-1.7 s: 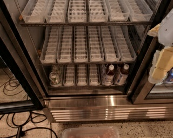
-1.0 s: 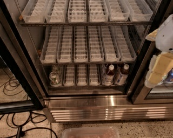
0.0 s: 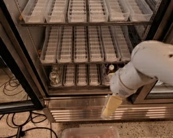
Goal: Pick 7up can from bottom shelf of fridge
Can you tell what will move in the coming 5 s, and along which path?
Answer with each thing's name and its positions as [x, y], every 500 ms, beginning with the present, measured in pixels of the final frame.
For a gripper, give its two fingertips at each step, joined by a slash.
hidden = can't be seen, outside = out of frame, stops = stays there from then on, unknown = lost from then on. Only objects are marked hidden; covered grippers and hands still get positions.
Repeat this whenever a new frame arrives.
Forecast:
robot gripper: [104, 117]/[108, 75] [96, 120]/[100, 81] [92, 121]/[96, 83] [86, 122]/[93, 84] [75, 122]/[86, 87] [65, 112]/[81, 82] [60, 103]/[81, 77] [57, 96]/[82, 75] [58, 94]/[84, 74] [53, 96]/[79, 76] [51, 94]/[74, 77]

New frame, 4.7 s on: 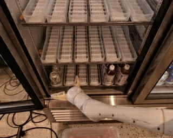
robot gripper: [51, 96]/[77, 76] [51, 92]/[72, 77] [52, 89]/[67, 78] [50, 87]/[64, 78] [48, 87]/[64, 78] [48, 84]/[64, 76] [48, 82]/[64, 75] [48, 80]/[63, 74] [48, 79]/[62, 74] [49, 79]/[61, 75] [49, 79]/[61, 75]

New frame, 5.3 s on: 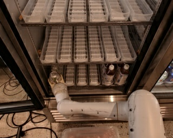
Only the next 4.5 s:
7up can: [55, 78] [56, 77] [58, 76] [65, 75] [78, 74] [83, 73] [87, 72] [89, 73] [88, 78] [87, 85]
green and silver soda can: [56, 71] [56, 71] [55, 73] [55, 76] [55, 78] stops
robot gripper: [49, 79]/[61, 75] [49, 77]/[62, 74] [51, 77]/[64, 73] [58, 77]/[71, 71] [72, 75]/[85, 69] [76, 74]/[89, 68] [81, 72]/[93, 66] [83, 73]/[95, 67] [82, 80]/[94, 72] [81, 87]/[93, 78]

